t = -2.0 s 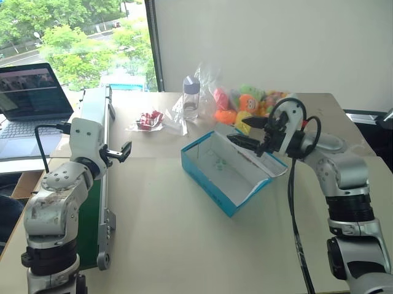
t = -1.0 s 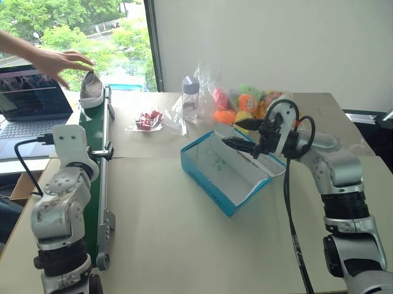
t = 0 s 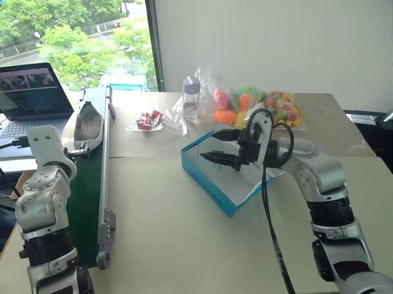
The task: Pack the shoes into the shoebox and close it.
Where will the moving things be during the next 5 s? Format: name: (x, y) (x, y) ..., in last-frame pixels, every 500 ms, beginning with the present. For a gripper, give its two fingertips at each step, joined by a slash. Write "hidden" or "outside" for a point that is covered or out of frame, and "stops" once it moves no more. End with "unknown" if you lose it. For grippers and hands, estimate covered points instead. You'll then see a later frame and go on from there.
grey shoe with white sole: (88, 127) (85, 149) (90, 154) (176, 100) (204, 94) (217, 99) (220, 97) (231, 106) (224, 150) (215, 160) (213, 164)
grey shoe with white sole: hidden hidden hidden hidden hidden hidden hidden hidden hidden (77, 84) (85, 99)
left gripper: (58, 146)/(86, 143) (69, 153)/(91, 152) (78, 157)/(85, 156) (163, 107)/(169, 108) (189, 100)/(195, 102) (201, 106)/(206, 108) (202, 105)/(210, 107) (181, 123)/(195, 128) (192, 137)/(205, 144) (190, 136)/(204, 143) (186, 135)/(200, 142)
right gripper: (200, 154)/(211, 135) (201, 156)/(212, 135) (202, 157)/(213, 136) (211, 123)/(227, 118) (215, 107)/(225, 107) (208, 106)/(217, 108) (212, 103)/(218, 104) (227, 107)/(232, 107) (230, 151)/(233, 148) (215, 160)/(217, 156) (204, 155)/(207, 140)

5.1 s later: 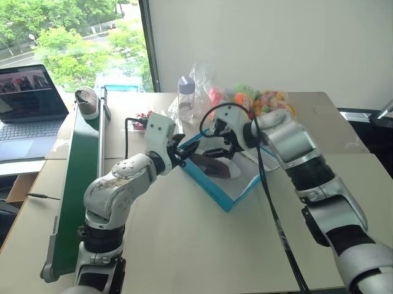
grey shoe with white sole: (87, 103) (87, 119) (83, 143) (104, 132) (142, 97) (189, 85) (198, 86) (208, 85) (215, 90) (233, 113) (225, 161)
left gripper: (185, 135)/(200, 142) (111, 135)/(136, 135) (77, 154)/(102, 151) (99, 150)/(116, 148) (141, 121)/(149, 121) (181, 110)/(194, 111) (187, 110)/(202, 113) (192, 111)/(209, 116) (187, 115)/(207, 123) (171, 128)/(194, 141) (175, 132)/(197, 145)
right gripper: (202, 154)/(206, 136) (180, 140)/(189, 122) (179, 147)/(187, 129) (182, 123)/(191, 112) (185, 83)/(194, 81) (198, 60)/(204, 79) (208, 64)/(215, 82) (210, 76)/(218, 87) (214, 87)/(220, 90) (231, 110)/(236, 110) (223, 156)/(227, 152)

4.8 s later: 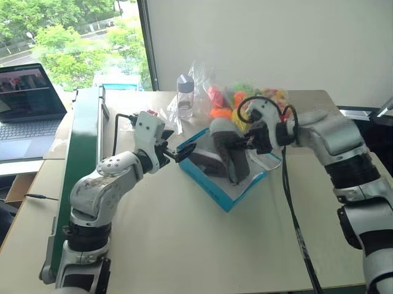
grey shoe with white sole: (229, 151) (222, 171) (221, 177) (220, 180) (220, 180) (220, 180) (220, 180) (222, 178) (222, 176) hidden hidden
blue shoebox with hinged lid: (228, 167) (228, 167) (228, 169) (228, 169) (228, 169) (228, 169) (228, 168) (231, 160) (224, 161) (222, 164) (219, 167)
left gripper: (174, 130)/(196, 144) (175, 133)/(198, 146) (173, 135)/(196, 146) (175, 136)/(198, 147) (191, 142)/(208, 162) (198, 145)/(209, 170) (192, 138)/(204, 162) (189, 133)/(203, 156) (188, 130)/(203, 153) (176, 125)/(191, 149) (172, 130)/(186, 156)
right gripper: (230, 145)/(234, 142) (218, 166)/(221, 163) (214, 174)/(219, 170) (211, 168)/(219, 155) (259, 167)/(264, 161) (284, 179)/(288, 178) (274, 183)/(277, 181) (264, 160)/(268, 158) (257, 141)/(260, 140) (230, 149)/(234, 147) (210, 160)/(214, 157)

